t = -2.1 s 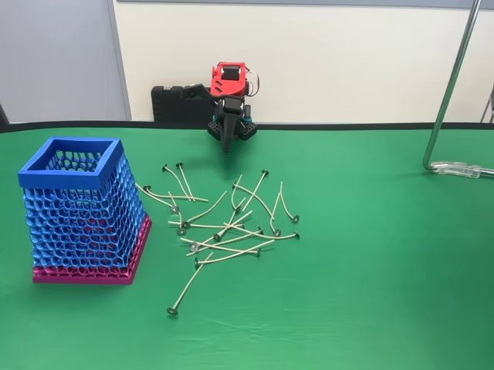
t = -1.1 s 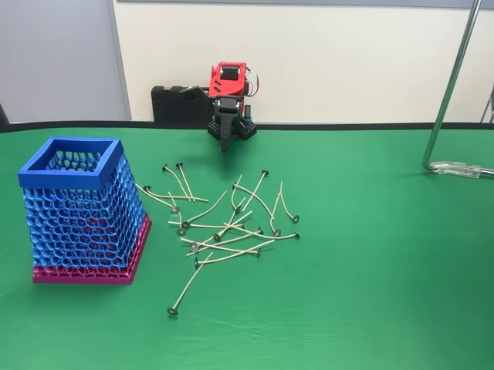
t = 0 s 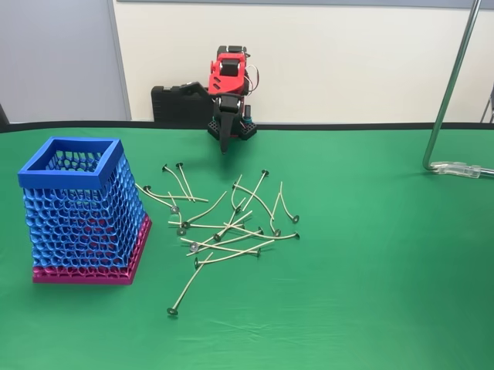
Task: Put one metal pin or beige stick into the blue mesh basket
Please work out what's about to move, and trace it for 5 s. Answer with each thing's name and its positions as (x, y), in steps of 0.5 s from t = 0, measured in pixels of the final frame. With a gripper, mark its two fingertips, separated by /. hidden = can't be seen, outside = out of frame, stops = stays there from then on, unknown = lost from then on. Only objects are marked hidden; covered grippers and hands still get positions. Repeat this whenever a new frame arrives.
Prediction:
gripper: (223, 154)/(223, 154) (224, 152)/(224, 152) (229, 157)/(229, 157) (224, 159)/(224, 159) (229, 163)/(229, 163) (232, 172)/(238, 172) (232, 178)/(239, 179) (231, 181)/(238, 182) (230, 183)/(237, 184) (228, 184)/(234, 185) (229, 186)/(229, 186)

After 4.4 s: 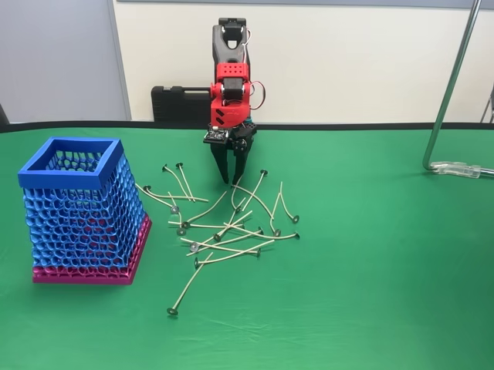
beige wick with metal tab: (255, 199) (254, 199) (254, 198) (253, 198) (253, 198) (253, 198) (253, 197) (252, 193) (250, 184) (233, 152) (213, 114)
gripper: (228, 184)/(234, 185) (229, 186)/(229, 186) (229, 186)/(229, 186) (228, 187)/(236, 188) (228, 185)/(236, 186) (229, 184)/(237, 185) (230, 184)/(235, 185) (230, 183)/(230, 183) (230, 174)/(230, 174) (224, 148)/(224, 148) (211, 115)/(211, 115)

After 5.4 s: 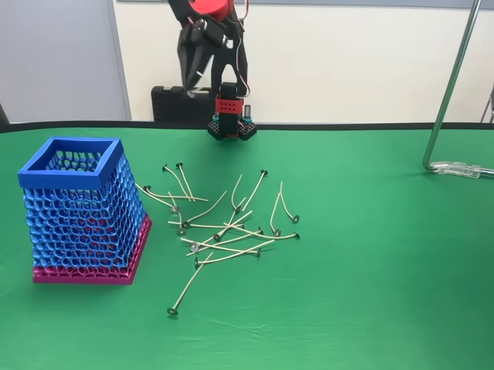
beige wick with metal tab: (197, 84) (151, 45) (96, 59) (71, 69) (52, 79) (46, 81) (46, 86) hidden hidden hidden hidden
gripper: (186, 93)/(186, 93) (144, 66)/(144, 66) (107, 84)/(107, 84) (86, 96)/(86, 96) (65, 102)/(65, 102) (59, 114)/(59, 114) (57, 118)/(59, 114) (55, 117)/(59, 105) (127, 99)/(127, 99) (205, 83)/(205, 83) (227, 123)/(227, 123)

